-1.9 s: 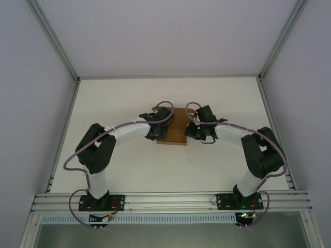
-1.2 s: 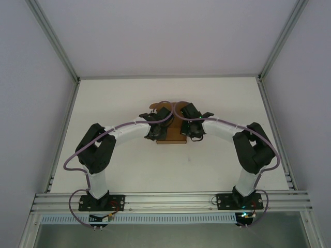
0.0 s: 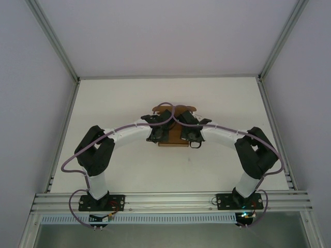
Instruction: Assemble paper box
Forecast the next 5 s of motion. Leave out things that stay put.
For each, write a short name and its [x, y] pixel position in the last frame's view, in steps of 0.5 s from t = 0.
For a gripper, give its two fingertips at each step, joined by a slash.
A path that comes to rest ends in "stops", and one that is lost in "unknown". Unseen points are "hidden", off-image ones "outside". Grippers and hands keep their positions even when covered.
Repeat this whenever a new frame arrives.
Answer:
brown cardboard box: [174, 127] [175, 128] [174, 128] [174, 127] [173, 126] [175, 125] [181, 117] [176, 113] [167, 111] [169, 112] [177, 116]
robot's left gripper: [160, 135]/[160, 135] [161, 136]/[161, 136] [161, 136]/[161, 136] [161, 136]/[161, 136] [160, 135]/[160, 135] [161, 134]/[165, 134] [143, 113]/[163, 112] [148, 116]/[163, 115] [159, 114]/[173, 114] [155, 119]/[170, 119] [133, 121]/[151, 119]
robot's right gripper: [190, 134]/[190, 134] [189, 135]/[191, 135] [187, 135]/[191, 136] [187, 134]/[189, 135] [189, 134]/[189, 134] [192, 134]/[192, 134] [197, 121]/[198, 121] [185, 113]/[185, 113] [176, 106]/[176, 106] [177, 110]/[177, 110] [200, 114]/[201, 114]

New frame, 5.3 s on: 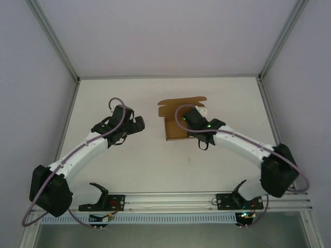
brown cardboard box: [181, 118] [176, 129] [178, 130] [178, 130] [177, 129] stops
robot's left gripper: [121, 125]/[140, 121] [121, 128]/[139, 124] [125, 127]/[143, 124] [142, 126]/[154, 125] [158, 131]/[166, 131] [162, 132]/[168, 132] stops
robot's right gripper: [198, 125]/[198, 125] [190, 137]/[193, 137] [189, 129]/[198, 130] [195, 137]/[200, 139] [196, 138]/[197, 138] [192, 136]/[193, 137] [190, 134]/[190, 135] [190, 134]/[191, 134] [191, 133]/[193, 134] [203, 132]/[208, 133] [202, 141]/[204, 142]

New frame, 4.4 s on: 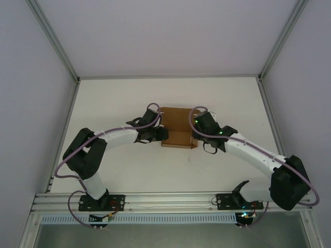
robot's right gripper: [198, 128]/[203, 129] [204, 141]/[207, 142] [193, 133]/[195, 134] [190, 132]/[192, 133] [189, 129]/[191, 130] [188, 128]/[190, 128] [192, 127]/[192, 127] [191, 130]/[194, 130] [193, 130]/[193, 130] [191, 130]/[194, 130] [191, 133]/[191, 133]

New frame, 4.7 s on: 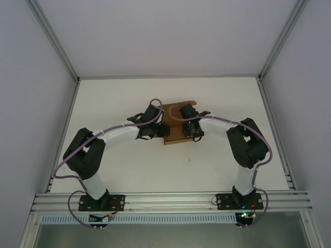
brown cardboard box: [177, 123] [176, 121] [175, 119] [174, 116] [175, 112] [175, 108] [178, 120] [180, 127] [180, 127] [179, 127] [179, 123]
robot's left gripper: [164, 130]/[169, 130] [164, 129]/[169, 130] [147, 114]/[157, 115] [153, 119]/[161, 120] [158, 114]/[166, 116] [138, 119]/[150, 118] [112, 127]/[130, 122] [125, 125]/[143, 122] [144, 113]/[161, 118] [162, 109]/[171, 117] [162, 115]/[164, 119]
robot's right gripper: [189, 132]/[193, 132] [192, 132]/[192, 132] [190, 118]/[190, 118] [177, 118]/[177, 118] [176, 117]/[176, 117] [192, 115]/[193, 115] [196, 137]/[196, 137] [189, 133]/[199, 133] [193, 121]/[210, 115] [190, 123]/[198, 112] [197, 114]/[204, 103]

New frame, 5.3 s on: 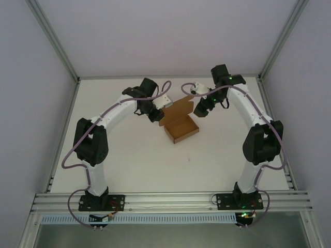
brown cardboard box: [178, 120] [179, 126] [180, 133] [180, 134] [181, 134] [180, 134] [183, 119] [181, 117] [179, 115] [177, 117] [174, 124]
robot's left gripper: [162, 116]/[162, 116] [165, 120]/[165, 120] [164, 123]/[164, 123] [164, 125]/[164, 125] [166, 123]/[166, 123] [166, 122]/[166, 122] [169, 105]/[169, 105] [167, 101]/[167, 101] [168, 106]/[168, 106] [167, 112]/[167, 112] [161, 121]/[170, 122]
robot's right gripper: [197, 112]/[203, 100] [197, 117]/[201, 104] [199, 119]/[202, 105] [200, 119]/[202, 107] [199, 125]/[200, 119] [201, 124]/[201, 124] [203, 111]/[203, 111] [195, 103]/[195, 103] [194, 107]/[194, 107] [192, 113]/[193, 113] [189, 120]/[189, 120]

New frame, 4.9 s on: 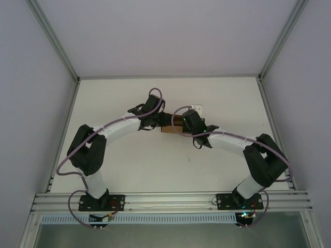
brown cardboard box: [175, 123] [168, 131] [165, 133] [164, 133] [167, 132] [170, 130] [169, 129] [169, 127] [184, 121] stops
robot's left gripper: [164, 119]/[170, 119] [147, 121]/[164, 118] [145, 124]/[158, 119] [148, 130]/[157, 127] [153, 129]/[158, 127] [157, 127]/[159, 126] [157, 126]/[158, 126] [155, 126]/[159, 124] [156, 108]/[171, 118] [169, 117]/[177, 137] [169, 117]/[174, 135]
robot's right gripper: [192, 119]/[192, 119] [184, 122]/[184, 122] [182, 127]/[182, 127] [180, 135]/[185, 133] [182, 140]/[200, 135] [188, 126]/[206, 126] [178, 124]/[191, 128] [176, 122]/[180, 125] [190, 117]/[194, 122] [194, 118]/[196, 124] [190, 117]/[192, 124]

